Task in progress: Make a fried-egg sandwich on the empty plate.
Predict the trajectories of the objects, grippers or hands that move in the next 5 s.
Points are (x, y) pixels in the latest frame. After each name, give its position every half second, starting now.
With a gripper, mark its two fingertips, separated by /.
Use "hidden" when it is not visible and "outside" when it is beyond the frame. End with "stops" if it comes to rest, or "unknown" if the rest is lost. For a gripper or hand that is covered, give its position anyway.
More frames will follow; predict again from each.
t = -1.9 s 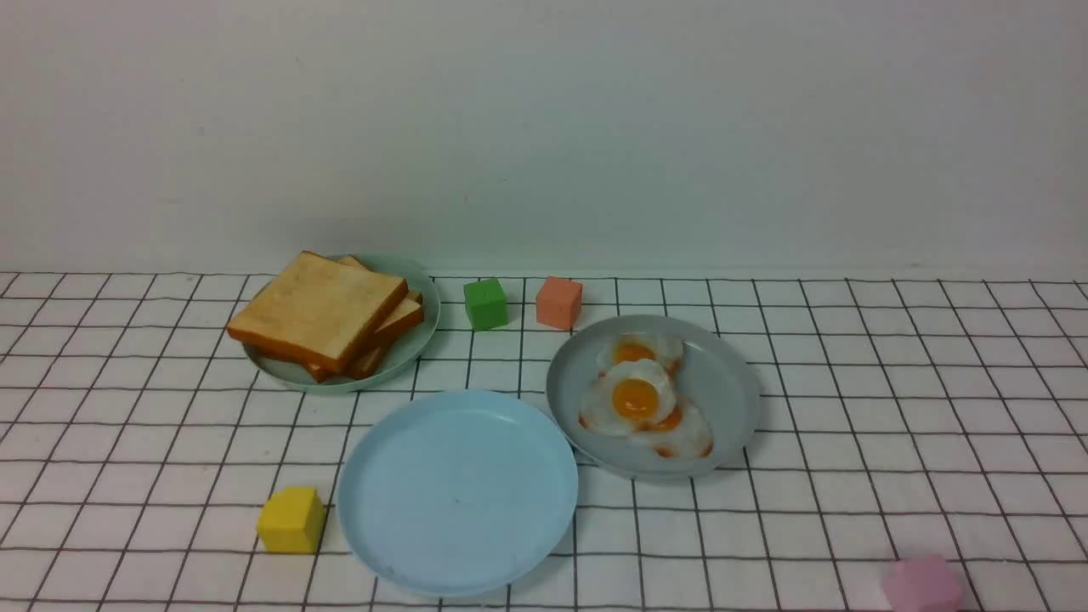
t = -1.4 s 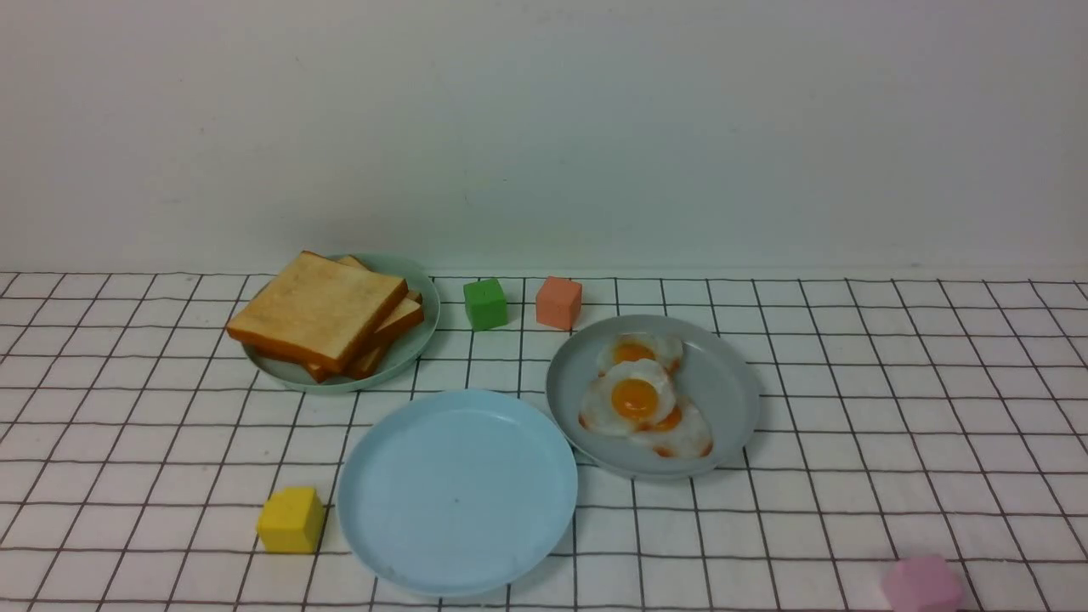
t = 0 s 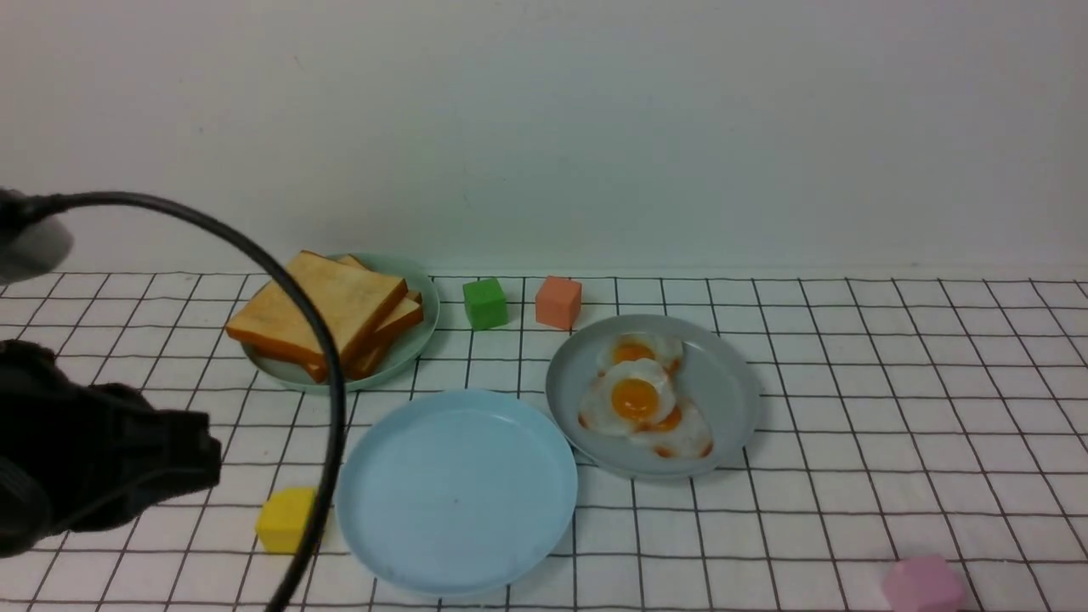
slice of toast: (318, 311) (318, 311) (318, 311) (318, 311) (312, 312) (297, 313) (387, 418) (448, 488) (461, 498) stops
robot's left gripper: (196, 463)/(206, 462) (307, 435)/(307, 435) (345, 307)/(346, 307) (342, 286)/(392, 297) (348, 298)/(390, 316) (367, 282)/(369, 283) (501, 446)/(504, 448) (496, 458)/(523, 487) (434, 312)/(465, 327) (244, 509)/(244, 509) (241, 413)/(241, 413)
robot's right gripper: outside outside outside outside outside outside outside outside (1014, 452)/(1024, 450) (770, 396)/(781, 396) (665, 351)/(700, 353)

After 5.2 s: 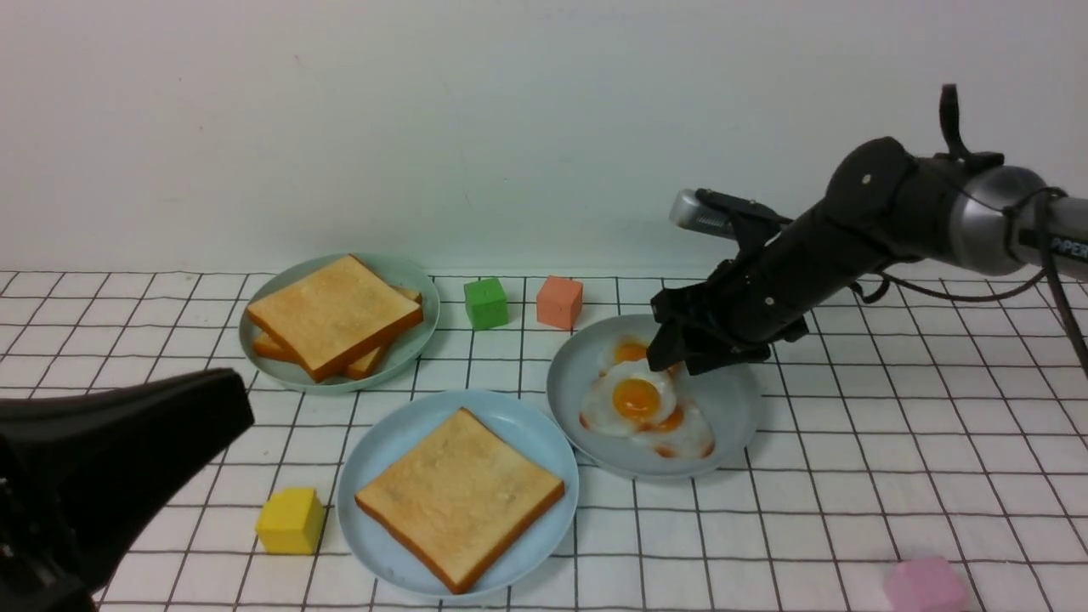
fried egg: (629, 398) (626, 398) (619, 401) (619, 385) (461, 462) (446, 496) (461, 503) stops
robot's left gripper: (238, 396)/(238, 396) (238, 397)/(238, 397) (239, 400)/(239, 400) (237, 466)/(237, 466) (215, 475)/(216, 476) (213, 475)/(216, 477) (228, 504)/(232, 506) (365, 430)/(365, 430) (334, 326)/(335, 326) (315, 324)/(359, 348) (321, 340)/(351, 362)
robot's right gripper: (651, 361)/(686, 364) (634, 369)/(668, 375) (642, 378)/(654, 380) (675, 316)/(683, 318) (488, 406)/(497, 407) (476, 453)/(487, 456) (561, 397)/(590, 398) (871, 338)/(873, 338) outside outside outside

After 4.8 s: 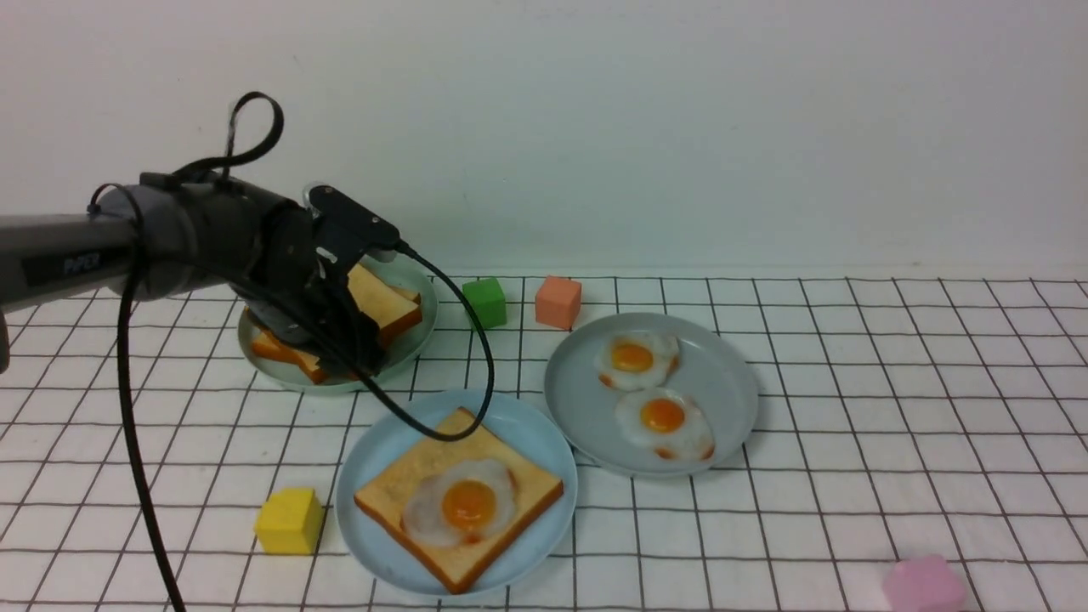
slice of toast: (335, 315) (318, 311) (408, 413) (449, 460) (459, 470) (461, 470) (463, 473) (465, 477) stops
robot's left gripper: (314, 332)/(356, 362) (323, 332)/(336, 341) (414, 423)/(423, 431) (467, 478)/(476, 488) (477, 490)/(487, 499) (460, 464)/(496, 500) (450, 474)/(488, 511) (474, 416)/(479, 419) (241, 491)/(241, 491) (239, 607)/(239, 607) outside

